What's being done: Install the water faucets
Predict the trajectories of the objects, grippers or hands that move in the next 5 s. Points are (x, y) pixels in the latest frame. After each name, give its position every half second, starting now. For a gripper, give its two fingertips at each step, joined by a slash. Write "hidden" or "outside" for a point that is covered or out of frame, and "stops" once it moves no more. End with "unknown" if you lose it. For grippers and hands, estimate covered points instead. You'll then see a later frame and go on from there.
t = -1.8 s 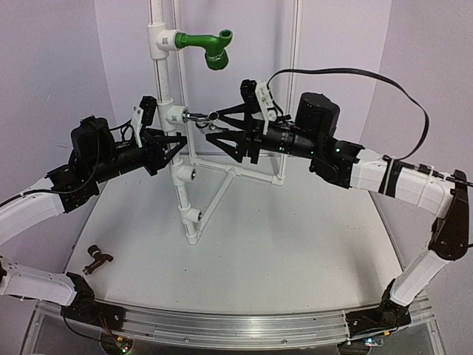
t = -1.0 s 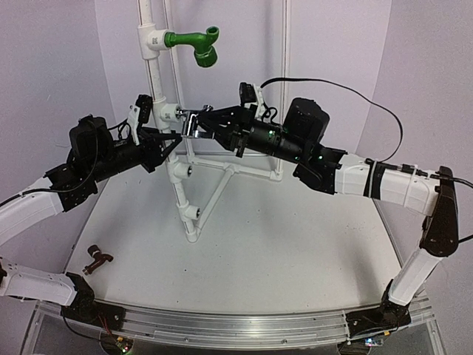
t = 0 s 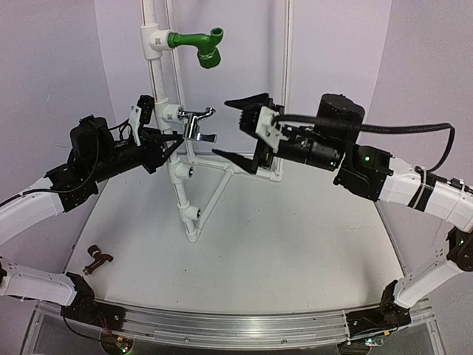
chrome faucet: (196, 126) (197, 126) (197, 124) (196, 116) (198, 109) (201, 106) (202, 106) (202, 113) (201, 121) (200, 124) (198, 125)
robot's right gripper: (211, 151)/(223, 104) (189, 167)/(188, 121) (181, 138)/(183, 107) (175, 126)/(180, 109) (177, 99)/(188, 95) (181, 90)/(198, 92) (183, 104)/(205, 98) (194, 100)/(199, 102) (215, 106)/(219, 125) (233, 108)/(249, 106) (192, 142)/(204, 128)

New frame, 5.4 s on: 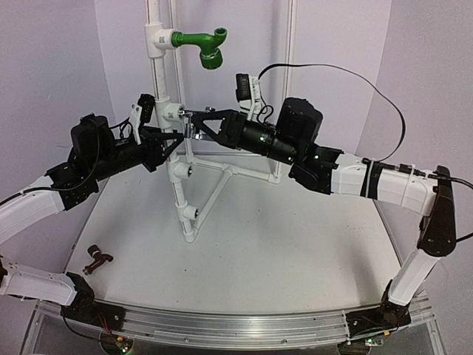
chrome faucet: (197, 125) (195, 126) (195, 126) (195, 126) (195, 125) (194, 122) (194, 116) (194, 116) (194, 115) (195, 105) (197, 106)
robot's right gripper: (188, 118)/(190, 119) (199, 108)/(205, 122) (206, 151)/(222, 111) (197, 166)/(204, 115) (184, 140)/(191, 105) (179, 134)/(183, 119) (179, 109)/(188, 103) (182, 129)/(207, 101) (182, 130)/(199, 101) (193, 106)/(195, 105) (195, 124)/(220, 115)

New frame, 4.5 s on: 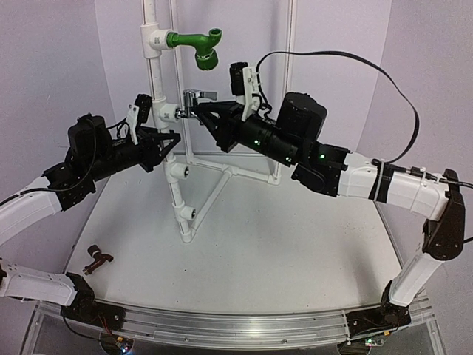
chrome faucet: (195, 105) (197, 106) (202, 104) (207, 103) stops
brown faucet: (98, 259) (98, 259) (98, 259) (98, 259) (98, 259) (98, 259) (97, 259) (96, 257) (100, 242) (126, 205) (154, 194)
white pipe frame: (197, 127) (197, 127) (201, 125) (204, 123) stops
green faucet: (199, 47) (201, 47) (207, 46) (214, 45) stops
robot's left gripper: (174, 134)/(179, 137) (175, 134)/(180, 138) (185, 130)/(191, 133) (151, 169)/(168, 169) (105, 229)/(130, 212) (94, 260)/(107, 237) (98, 262)/(105, 246) (102, 264)/(106, 255) (108, 243)/(111, 237) (128, 203)/(129, 198) (146, 204)/(144, 204)
robot's right gripper: (192, 107)/(195, 105) (193, 120)/(216, 113) (233, 149)/(264, 133) (236, 194)/(265, 176) (237, 208)/(265, 192) (242, 216)/(270, 200) (242, 216)/(270, 201) (239, 219)/(267, 205) (236, 221)/(264, 207) (222, 226)/(246, 213) (209, 227)/(228, 212)

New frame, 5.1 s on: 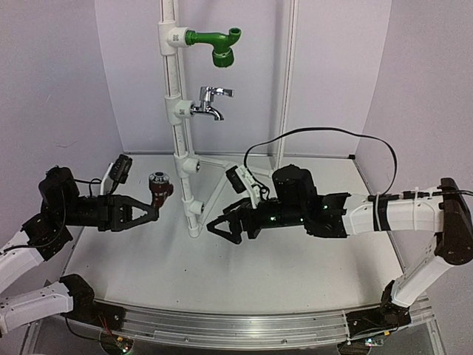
brown faucet: (160, 192) (199, 198) (218, 208) (234, 220) (240, 233) (240, 235) (236, 233) (223, 208) (221, 204) (222, 198) (225, 185)
robot's left gripper: (157, 213)/(155, 213) (193, 218)/(193, 219) (213, 224)/(214, 225) (208, 213)/(211, 219) (218, 215)/(214, 223) (224, 231)/(212, 239) (218, 229)/(216, 232) (201, 207)/(203, 210) (203, 210)/(205, 212) (176, 186)/(187, 189) (166, 151)/(184, 146)
robot's right gripper: (206, 230)/(222, 213) (211, 220)/(218, 193) (201, 201)/(212, 193) (218, 213)/(220, 209) (232, 231)/(221, 225) (227, 233)/(215, 226) (224, 228)/(210, 217) (212, 213)/(216, 206) (206, 216)/(207, 212) (226, 213)/(229, 206) (228, 188)/(230, 179)

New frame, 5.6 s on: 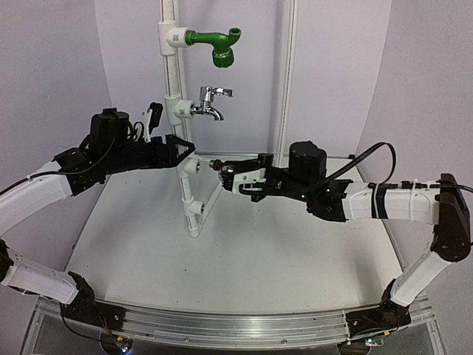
chrome faucet: (210, 103) (208, 104) (206, 107) (203, 113) (202, 115) (202, 116) (198, 116) (195, 116) (191, 115) stops
brown faucet: (228, 171) (221, 170) (215, 170) (212, 168) (210, 170) (208, 171) (205, 169) (204, 167) (203, 165) (203, 161) (206, 156)
white pipe frame: (206, 123) (206, 120) (205, 117) (203, 120) (202, 121) (202, 122) (200, 122) (197, 122) (194, 122) stops
green faucet: (217, 45) (216, 40) (214, 35) (210, 40) (209, 42) (207, 44) (202, 44) (198, 44) (193, 44) (188, 43) (192, 42)
robot's left gripper: (174, 149)/(192, 146) (180, 147)/(190, 147) (177, 139)/(186, 140) (176, 144)/(184, 145) (176, 145)/(184, 147) (175, 147)/(183, 148) (173, 146)/(181, 148) (172, 146)/(179, 147) stops
robot's right gripper: (222, 172)/(223, 163) (212, 173)/(212, 164) (207, 174)/(208, 165) (205, 170)/(206, 161) (202, 172)/(203, 163) (198, 175)/(198, 166) (196, 172)/(198, 163) (194, 170)/(196, 161) (191, 168)/(194, 160) (189, 164)/(192, 158) (192, 154)/(195, 152)

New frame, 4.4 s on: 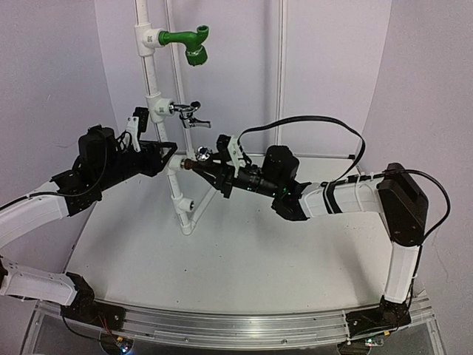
chrome faucet: (188, 114) (189, 113) (194, 113) (196, 113) (200, 114) stops
brown faucet: (202, 162) (205, 157) (213, 158) (228, 171) (229, 171) (224, 173) (209, 181) (211, 185) (216, 195) (216, 196) (214, 192)
white pipe frame: (192, 122) (192, 121) (195, 119) (197, 119) (200, 119) stops
green faucet: (188, 43) (190, 42) (196, 42) (199, 43) (205, 43) (210, 44) stops
robot's left gripper: (168, 146)/(176, 147) (168, 144)/(176, 144) (171, 143)/(180, 143) (171, 144)/(180, 144) (160, 169)/(183, 165) (184, 193)/(192, 192) (194, 190)/(197, 189) (196, 192)/(198, 193) (197, 201)/(198, 204) (198, 201)/(200, 206) (189, 188)/(195, 195)
robot's right gripper: (189, 165)/(192, 158) (190, 158)/(194, 155) (195, 153)/(197, 155) (217, 169)/(220, 170) (218, 174)/(219, 174) (201, 178)/(201, 179) (194, 182)/(194, 183) (202, 189)/(203, 191) (216, 212)/(216, 195) (205, 207)/(203, 201) (206, 208)/(206, 203)

